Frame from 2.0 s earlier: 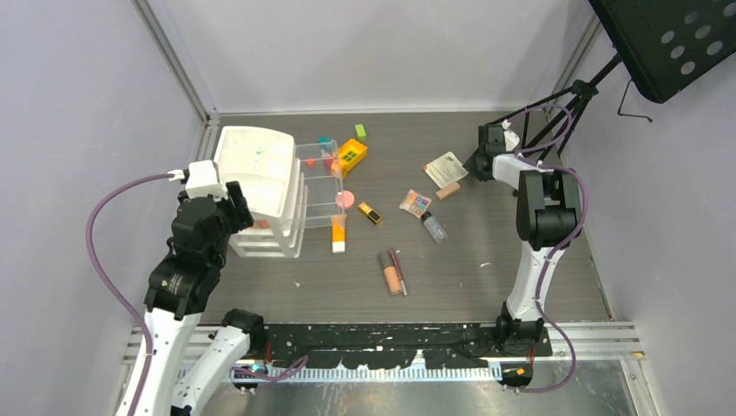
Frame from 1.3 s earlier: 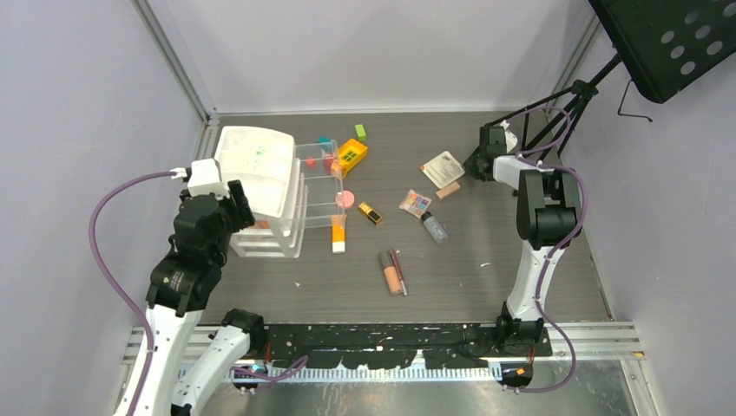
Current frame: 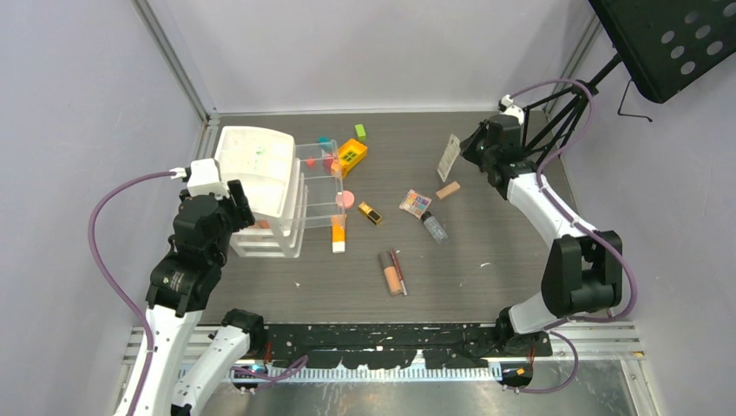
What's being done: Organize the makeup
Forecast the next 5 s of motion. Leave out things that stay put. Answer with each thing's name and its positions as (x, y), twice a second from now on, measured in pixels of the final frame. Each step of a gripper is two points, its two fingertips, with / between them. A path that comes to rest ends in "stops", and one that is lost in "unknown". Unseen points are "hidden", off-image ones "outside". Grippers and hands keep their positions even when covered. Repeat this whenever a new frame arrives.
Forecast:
cream printed flat packet: (449, 157) (423, 159) (402, 192) (397, 199) (397, 199) (397, 199) (397, 199) (397, 199) (396, 199) (393, 196) (406, 162)
robot's right gripper: (463, 145)/(463, 145) (434, 140)/(434, 140) (403, 126)/(403, 126) (427, 156)/(442, 160) (422, 180)/(438, 189) (415, 184)/(427, 193) (413, 185)/(424, 193) (412, 186)/(420, 193) (412, 189)/(416, 193) (413, 192)/(413, 192) (413, 149)/(413, 149)

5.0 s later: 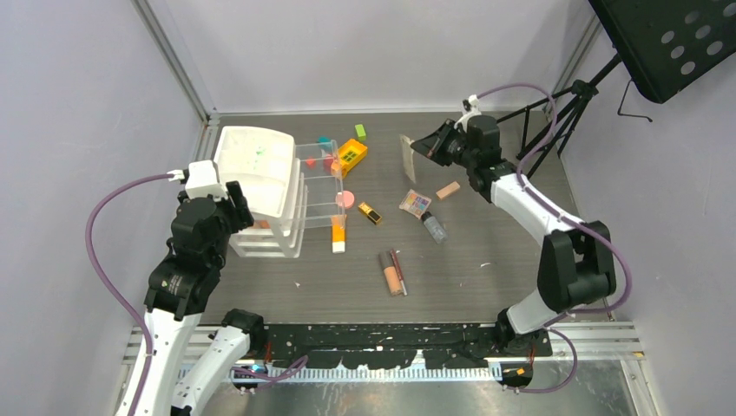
cream printed flat packet: (407, 159) (367, 148) (343, 163) (320, 177) (306, 185) stops
robot's left gripper: (217, 202)/(244, 197) (217, 202)/(243, 197) (217, 202)/(243, 197) (217, 202)/(243, 197) (216, 202)/(242, 197) (216, 202)/(242, 197) (217, 202)/(243, 197) (215, 202)/(239, 197) (211, 203)/(237, 198) (204, 185)/(232, 178) (203, 169)/(235, 162)
robot's right gripper: (413, 147)/(413, 147) (380, 135)/(380, 135) (342, 142)/(342, 142) (316, 169)/(316, 169) (315, 167)/(315, 167) (321, 161)/(336, 159) (360, 145)/(380, 142) (405, 184)/(426, 183) (395, 209)/(414, 207) (387, 212)/(407, 209) (369, 210)/(388, 206)

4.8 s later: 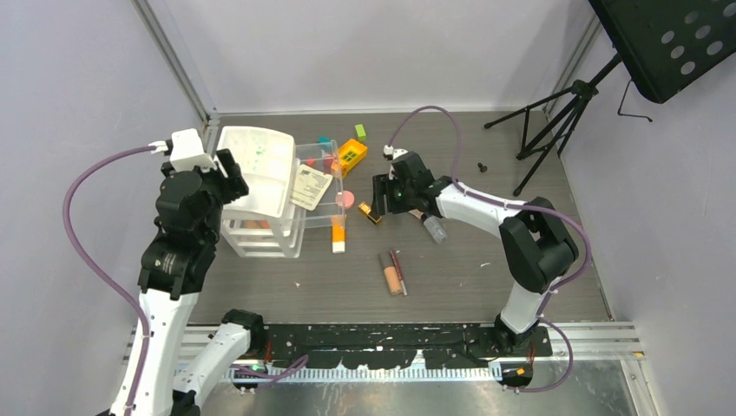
orange tube with white cap: (338, 233) (338, 233) (338, 233) (338, 233) (338, 233) (338, 233) (338, 233) (338, 233) (343, 234) (361, 234) (378, 223)
robot's right gripper: (373, 210)/(392, 206) (367, 213)/(385, 209) (369, 219)/(386, 214) (368, 221)/(384, 216) (372, 219)/(389, 217) (353, 228)/(370, 229) (340, 224)/(356, 227) (339, 224)/(349, 226) (344, 224)/(347, 225) (366, 223)/(369, 223) (381, 211)/(383, 211)

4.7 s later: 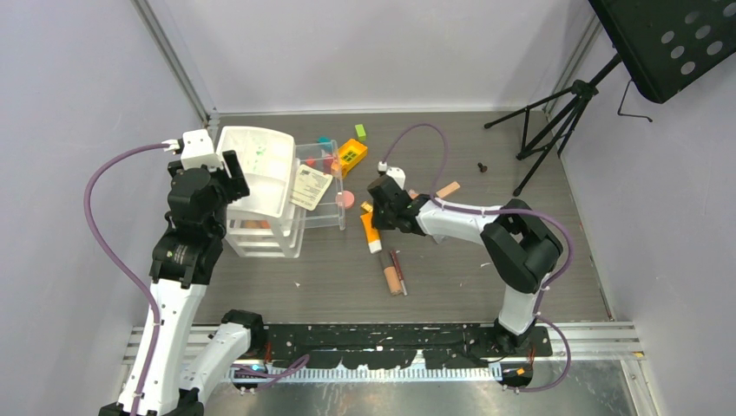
orange tube with white cap: (371, 232) (384, 214) (388, 184) (355, 147) (300, 145) (257, 166) (249, 179) (259, 177) (263, 176) (261, 175) (257, 172)
robot's left gripper: (203, 173)/(234, 167) (203, 173)/(235, 167) (205, 173)/(236, 167) (205, 173)/(236, 167) (202, 174)/(233, 167) (182, 182)/(213, 172) (166, 192)/(198, 178) stops
robot's right gripper: (375, 220)/(377, 220) (389, 198)/(391, 199) (399, 176)/(401, 176) (362, 129)/(363, 129) (304, 135)/(305, 135) (261, 157)/(262, 156) (250, 175)/(251, 174) (264, 171)/(265, 169) (268, 171)/(271, 168) (266, 174)/(272, 165) (263, 175)/(272, 163)

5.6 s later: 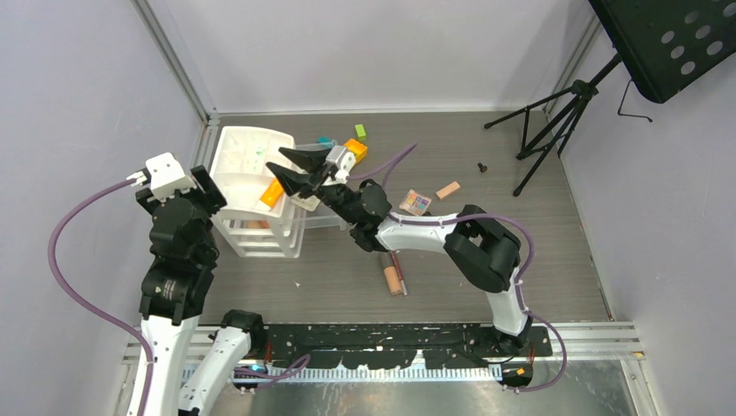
foundation bottle with grey cap: (390, 274) (390, 274) (390, 274) (390, 274) (390, 274) (390, 274) (390, 274) (389, 275) (388, 261) (386, 217) (352, 172)
robot's right gripper: (268, 163)/(279, 149) (294, 153)/(309, 142) (370, 161)/(391, 157) (391, 227)/(405, 223) (382, 252)/(394, 248) (379, 257)/(390, 254) (380, 259)/(390, 256) (377, 262)/(389, 258) (380, 258)/(391, 254) (378, 198)/(390, 194) (350, 144)/(363, 140)

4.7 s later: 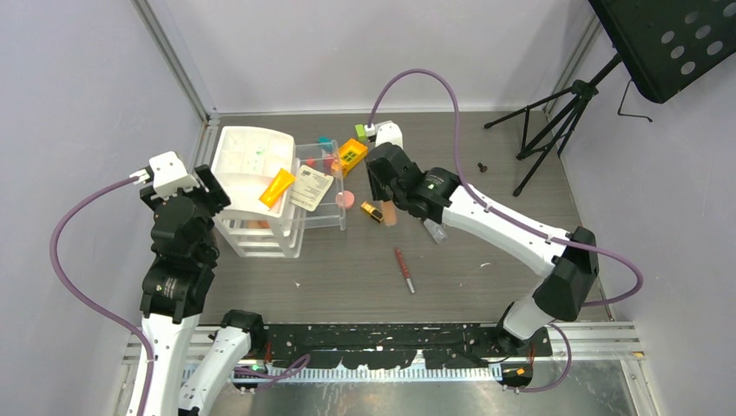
foundation bottle with grey cap: (386, 202) (332, 158) (261, 171) (232, 182) (225, 181) stops
robot's left gripper: (177, 187)/(209, 175) (177, 187)/(208, 175) (151, 202)/(181, 184) (142, 209)/(171, 188) (143, 208)/(171, 187) (143, 208)/(172, 187) (142, 209)/(171, 187) (141, 212)/(170, 190) (144, 209)/(174, 188) stops
robot's right gripper: (376, 183)/(389, 179) (324, 134)/(337, 129) (247, 150)/(258, 142) (219, 173)/(227, 164) (209, 174)/(217, 163) (205, 179)/(219, 160) (204, 184)/(221, 160) (220, 192)/(239, 162) (305, 163)/(334, 142) (402, 171)/(429, 164) (415, 211)/(436, 205)

